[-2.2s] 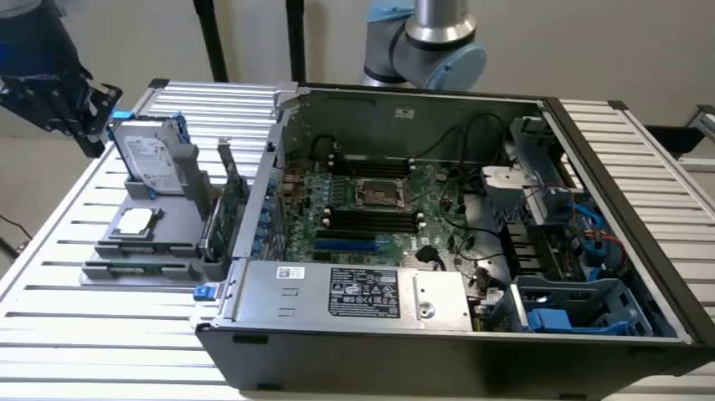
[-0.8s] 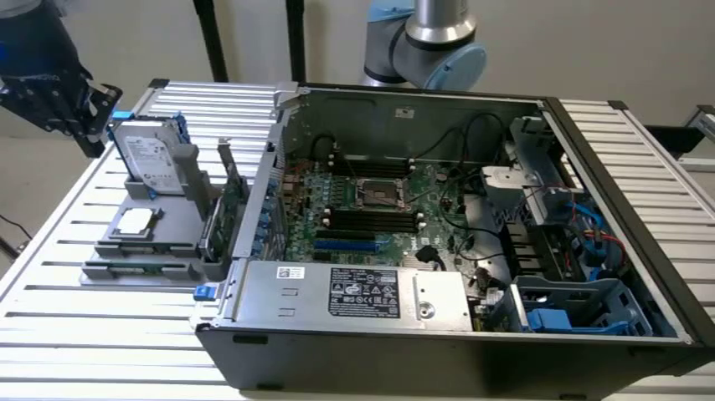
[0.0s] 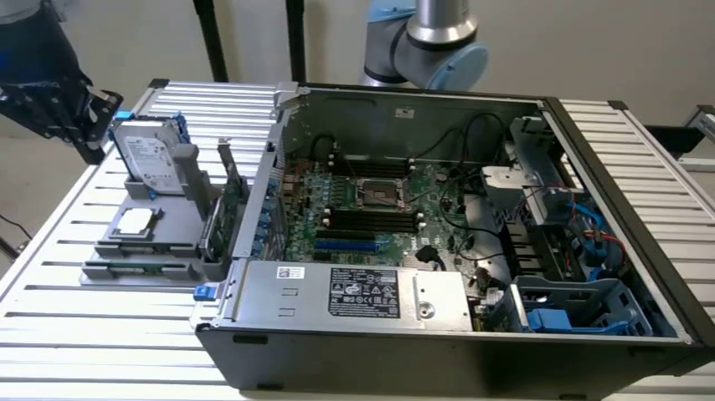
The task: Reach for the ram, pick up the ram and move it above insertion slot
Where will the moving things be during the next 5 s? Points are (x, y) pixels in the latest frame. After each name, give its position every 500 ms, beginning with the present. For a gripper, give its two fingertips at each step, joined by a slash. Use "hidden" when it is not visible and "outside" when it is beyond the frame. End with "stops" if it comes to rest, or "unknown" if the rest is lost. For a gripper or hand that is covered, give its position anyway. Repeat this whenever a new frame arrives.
gripper: (98, 158)/(97, 158) (99, 164)/(98, 164) (103, 169)/(103, 169) (110, 173)/(109, 173) (116, 179)/(115, 179) (119, 187)/(119, 187) stops

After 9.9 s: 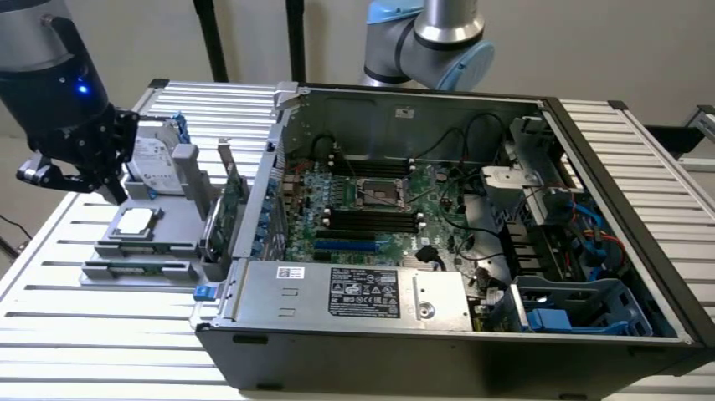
gripper: (117, 199)/(116, 199) (117, 201)/(117, 201) (118, 202)/(118, 203) (119, 204)/(119, 205) (119, 205)/(119, 205) (122, 200)/(116, 211) (125, 202)/(115, 218) (125, 208)/(115, 224) (125, 214)/(115, 231) (125, 221)/(115, 237) (126, 229)/(116, 245)

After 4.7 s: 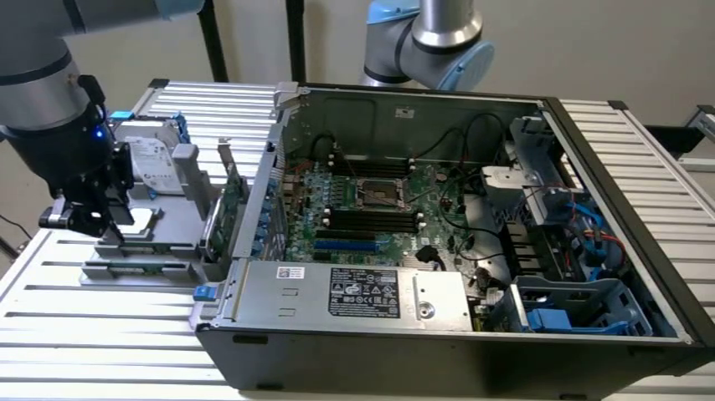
gripper: (125, 224)/(115, 240) (126, 232)/(116, 249) (126, 241)/(116, 258) (129, 247)/(120, 264) (133, 251)/(124, 268) (137, 253)/(128, 270) (141, 255)/(133, 271) (144, 258)/(135, 275) stops

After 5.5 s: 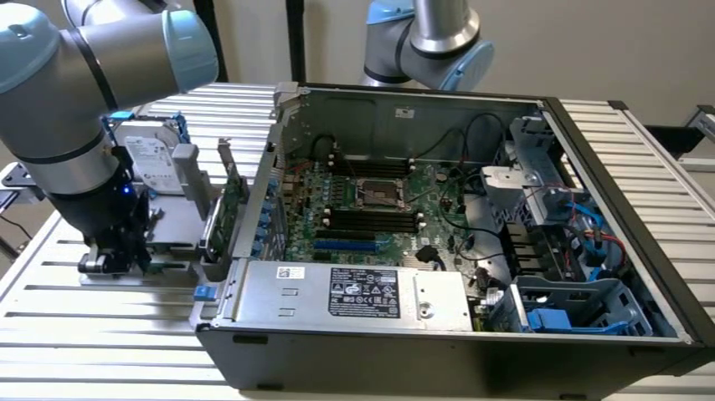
green RAM stick: (139, 271) (139, 271) (139, 271) (139, 271) (139, 271) (138, 268) (136, 264) (135, 261) (134, 252) (132, 242) (131, 232)
gripper: (144, 260)/(136, 275) (141, 266)/(139, 270) (141, 267)/(140, 269) (140, 267)/(140, 269) (140, 267)/(139, 269) (140, 267)/(139, 269) (139, 265)/(138, 267) (138, 261)/(137, 263) (134, 254)/(133, 256) (129, 244)/(128, 246) (127, 233)/(126, 235)

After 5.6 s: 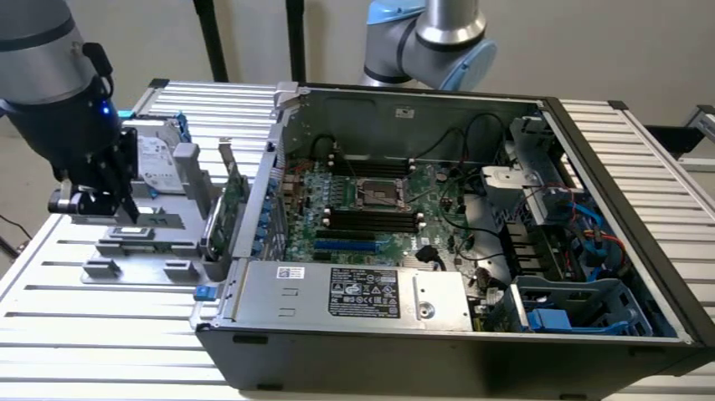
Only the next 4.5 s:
green RAM stick: (128, 219) (130, 206) (139, 192) (153, 180) (171, 170) (190, 164) (211, 162) (234, 161) (257, 160) (269, 160)
gripper: (129, 218)/(128, 220) (131, 205)/(129, 207) (142, 192)/(141, 194) (157, 179)/(156, 181) (174, 167)/(173, 169) (194, 160)/(194, 163) (216, 158)/(216, 161) (238, 158)/(238, 160) (260, 158)/(259, 160) (281, 158)/(281, 161)

